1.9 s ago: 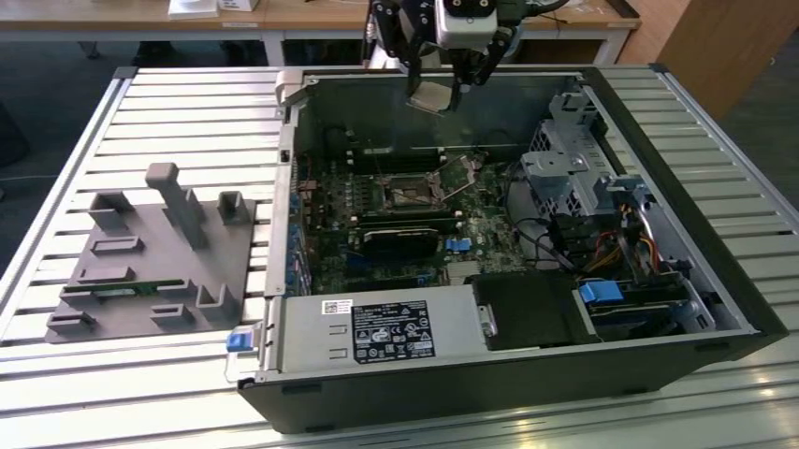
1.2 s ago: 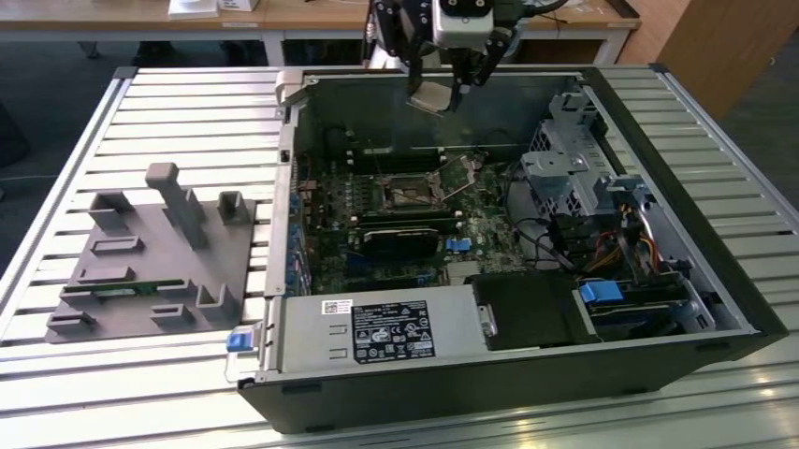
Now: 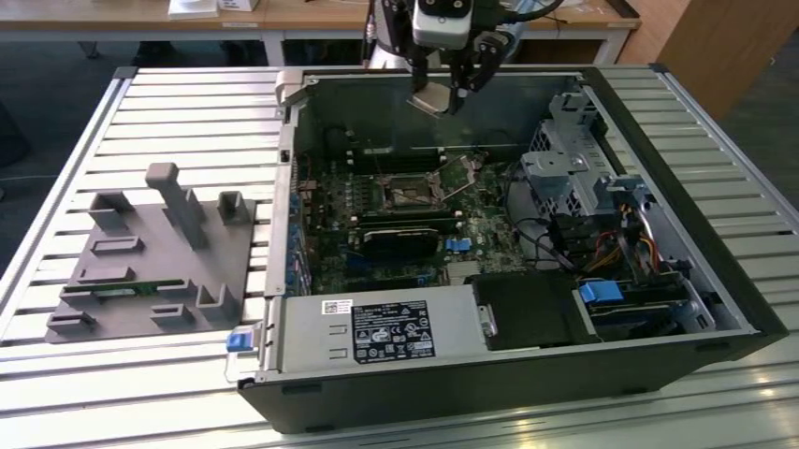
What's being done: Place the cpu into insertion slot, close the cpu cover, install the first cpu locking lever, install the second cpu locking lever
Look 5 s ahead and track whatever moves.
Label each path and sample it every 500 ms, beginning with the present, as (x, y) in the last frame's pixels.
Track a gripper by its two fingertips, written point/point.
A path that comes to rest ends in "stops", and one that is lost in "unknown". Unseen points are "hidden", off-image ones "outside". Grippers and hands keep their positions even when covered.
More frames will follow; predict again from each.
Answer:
gripper: (453, 109)/(422, 92) (453, 110)/(424, 92) (453, 112)/(425, 92) (453, 114)/(427, 93) (452, 116)/(429, 94) (451, 118)/(431, 95) (451, 119)/(433, 96) (450, 121)/(434, 97) (449, 124)/(434, 100) (448, 127)/(435, 103) (447, 130)/(436, 106)

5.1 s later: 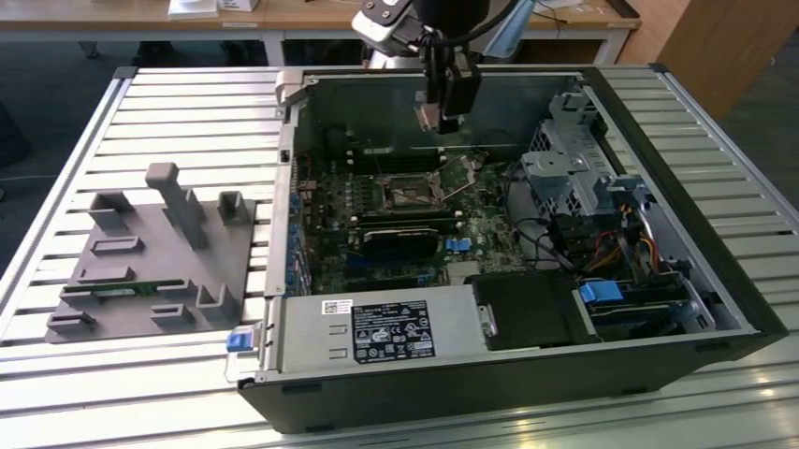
square silver CPU: (438, 114) (438, 116) (439, 120) (439, 122) (439, 123) (439, 125) (439, 126) (439, 129) (440, 132) (441, 136) (439, 139)
gripper: (446, 131)/(437, 106) (445, 134)/(438, 109) (444, 136)/(439, 111) (443, 138)/(440, 113) (443, 140)/(440, 115) (443, 141)/(440, 117) (443, 143)/(440, 119) (443, 146)/(440, 121) (441, 149)/(441, 124) (440, 152)/(439, 128) (441, 156)/(437, 132)

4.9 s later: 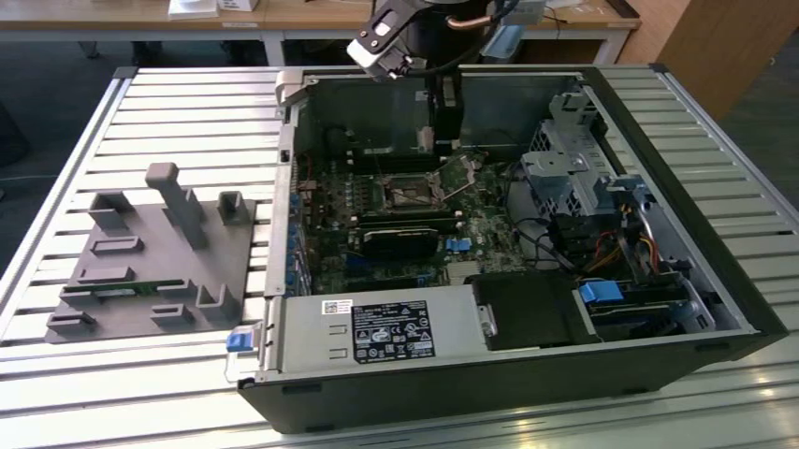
square silver CPU: (439, 138) (436, 142) (434, 144) (433, 146) (433, 148) (432, 150) (432, 152) (432, 154) (431, 156) (431, 159) (431, 163)
gripper: (441, 155)/(437, 131) (440, 158)/(435, 134) (438, 160)/(434, 137) (438, 164)/(432, 141) (437, 167)/(431, 144) (437, 168)/(431, 145) (437, 169)/(431, 145) (437, 170)/(431, 147) (437, 172)/(431, 149) (436, 176)/(430, 153) (436, 180)/(430, 157)

